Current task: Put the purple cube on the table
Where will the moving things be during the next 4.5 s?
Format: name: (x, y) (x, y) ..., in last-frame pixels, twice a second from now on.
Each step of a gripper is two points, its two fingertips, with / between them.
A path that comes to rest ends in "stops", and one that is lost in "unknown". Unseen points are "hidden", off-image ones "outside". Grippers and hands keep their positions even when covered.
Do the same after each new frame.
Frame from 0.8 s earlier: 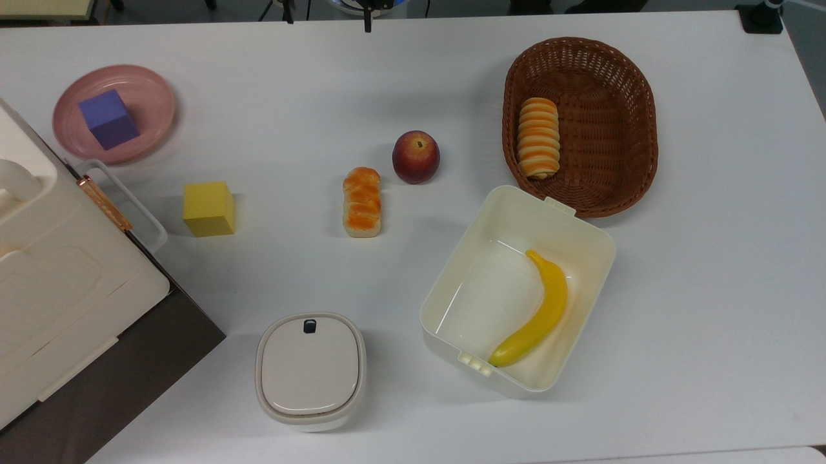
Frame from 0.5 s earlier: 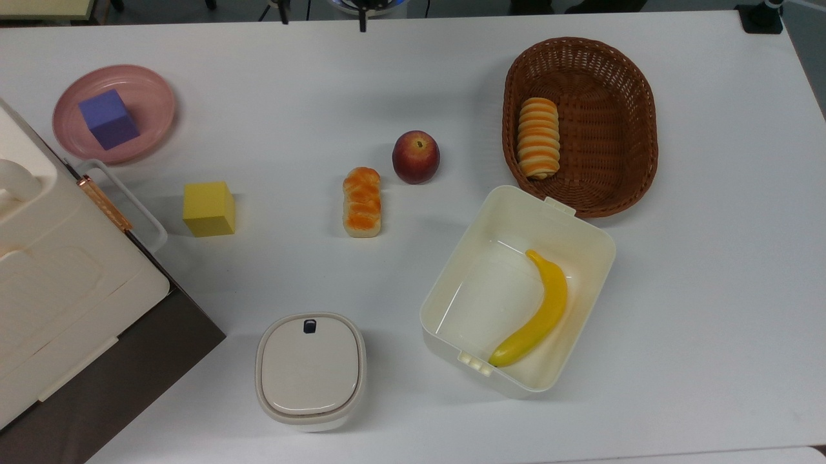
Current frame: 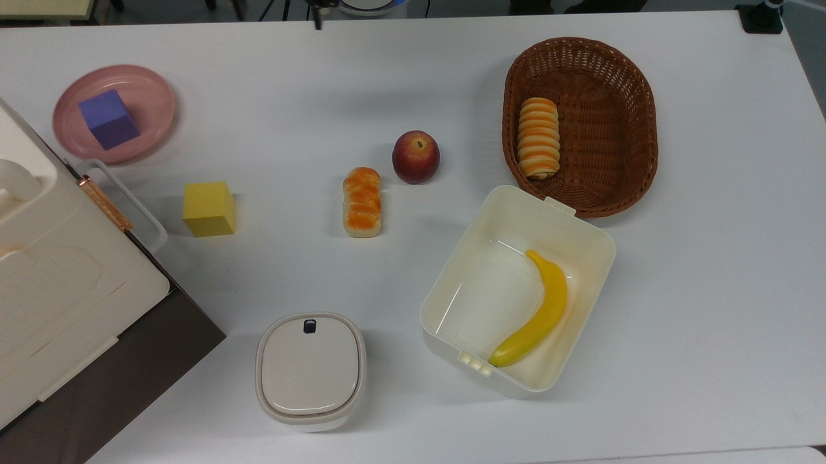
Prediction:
purple cube: (108, 120) (108, 120) (108, 120) (108, 120) (108, 120) (108, 120) (110, 109) (214, 140) (286, 201) (288, 212)
gripper: (246, 16)/(316, 23) (157, 2)/(227, 5) (106, 18)/(172, 22) (73, 66)/(135, 59) (70, 98)/(127, 84) (90, 119)/(128, 108) (85, 103)/(123, 97) (199, 137)/(238, 135) (247, 139)/(310, 139) (290, 89)/(360, 90)

